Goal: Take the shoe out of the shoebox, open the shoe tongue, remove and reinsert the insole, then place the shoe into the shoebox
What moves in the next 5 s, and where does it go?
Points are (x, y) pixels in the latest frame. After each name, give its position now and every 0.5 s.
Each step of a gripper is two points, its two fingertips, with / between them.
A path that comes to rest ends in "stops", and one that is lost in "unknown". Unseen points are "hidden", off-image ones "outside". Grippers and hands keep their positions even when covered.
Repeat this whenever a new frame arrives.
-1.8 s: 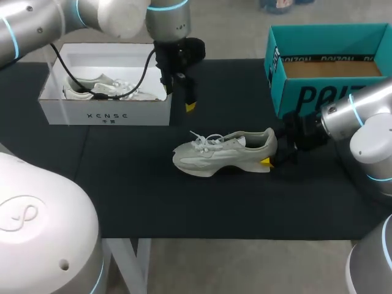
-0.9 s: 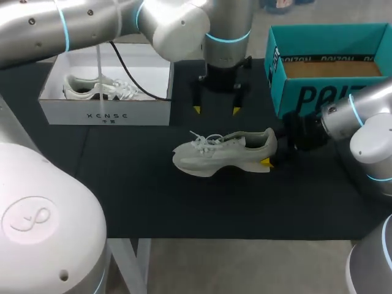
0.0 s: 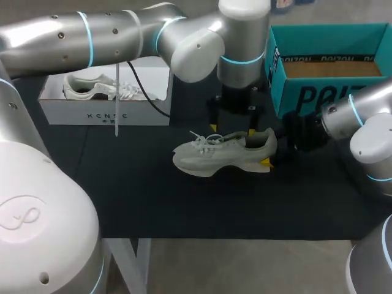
robot's left gripper: (218, 129)/(247, 132) (220, 136)/(248, 142) (217, 130)/(236, 133) (230, 133)/(230, 133) (213, 123)/(213, 123) (187, 124)/(187, 124) (181, 139)/(182, 139) (183, 127)/(202, 129) (180, 117)/(203, 129) (202, 97)/(209, 107) (224, 119)/(224, 119)

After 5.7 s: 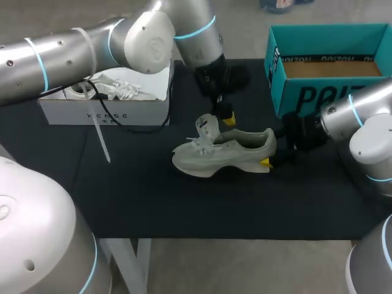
robot's left gripper: (232, 123)/(232, 123) (241, 136)/(241, 136) (245, 139)/(245, 139) (247, 145)/(247, 145) (242, 154)/(242, 154) (237, 157)/(237, 157) (234, 162)/(234, 162) (233, 163)/(233, 164) (233, 159)/(233, 165) (231, 156)/(231, 164) (230, 159)/(230, 161)

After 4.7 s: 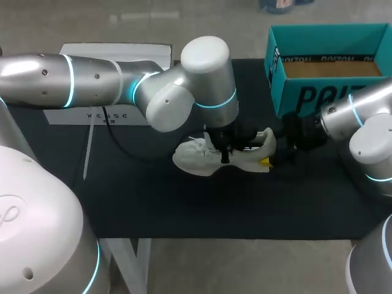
blue and black insole: (225, 153) (225, 152) (225, 151) (225, 150) (225, 150) (225, 150) (225, 150) (225, 150) (226, 148) (229, 139) (239, 132)
robot's left gripper: (230, 158)/(230, 161) (230, 158)/(230, 159) (230, 148)/(230, 148) (229, 141)/(229, 141) (225, 136)/(225, 136) (235, 142)/(235, 143) (236, 142)/(236, 149) (238, 145)/(239, 152) (238, 144)/(238, 144) (234, 131)/(234, 131) (240, 121)/(240, 121)

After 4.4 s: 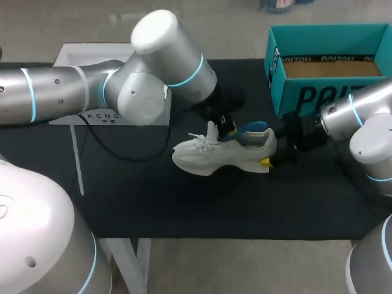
blue and black insole: (227, 140) (237, 133) (248, 127) (256, 125) (261, 130) (266, 135) (265, 146) (255, 165) (248, 171) (242, 175) (238, 178)
robot's left gripper: (234, 133)/(235, 133) (238, 122)/(238, 123) (256, 115)/(256, 115) (264, 107)/(264, 108) (267, 104)/(267, 105) (280, 112)/(280, 112) (263, 130)/(263, 130) (251, 143)/(251, 143) (243, 152)/(243, 152) (234, 156)/(234, 156) (230, 157)/(230, 157)
robot's right gripper: (262, 164)/(261, 147) (262, 164)/(262, 147) (261, 165)/(261, 147) (261, 165)/(261, 147) (261, 165)/(261, 147) (261, 165)/(261, 147) (261, 165)/(261, 147) (261, 165)/(261, 147) (261, 165)/(261, 147) (261, 164)/(261, 146) (263, 160)/(264, 137)

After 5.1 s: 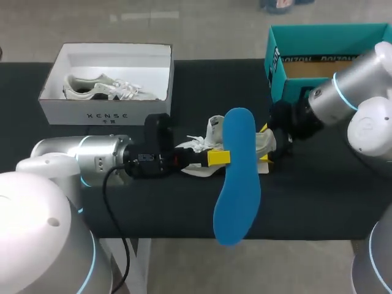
white sneaker: (224, 151) (224, 151) (224, 151) (224, 151) (224, 151) (224, 151) (224, 151) (224, 150) (226, 148) (227, 143) (228, 126)
robot's right gripper: (263, 161)/(263, 137) (264, 153)/(265, 128) (266, 152)/(266, 127) (265, 141)/(266, 114) (267, 141)/(267, 115) (265, 136)/(265, 110) (248, 131)/(249, 107) (241, 143)/(241, 119) (237, 141)/(237, 133) (244, 130)/(245, 129) (244, 120)/(245, 119)

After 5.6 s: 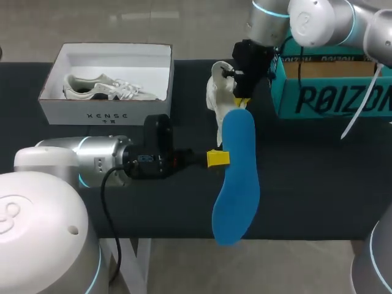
white sneaker: (228, 105) (231, 117) (233, 126) (234, 132) stops
blue and black insole: (236, 178) (236, 178) (236, 178) (236, 178) (236, 176) (236, 175) (236, 155) (231, 135) (230, 116) (234, 97) (238, 77)
robot's left gripper: (229, 158)/(229, 158) (229, 158)/(229, 158) (229, 158)/(229, 158) (229, 158)/(229, 158) (229, 158)/(229, 158) (229, 158)/(229, 159) (228, 141)/(227, 141) (228, 134)/(228, 134) (215, 108)/(214, 109) (218, 87)/(217, 88) (224, 83)/(224, 83)
robot's right gripper: (238, 106)/(239, 106) (236, 118)/(237, 119) (240, 127)/(241, 127) (233, 99)/(251, 105) (240, 86)/(256, 103) (264, 56)/(268, 82) (264, 60)/(268, 87) (263, 62)/(267, 88) (266, 57)/(268, 87) (263, 53)/(263, 84) (261, 48)/(260, 78)

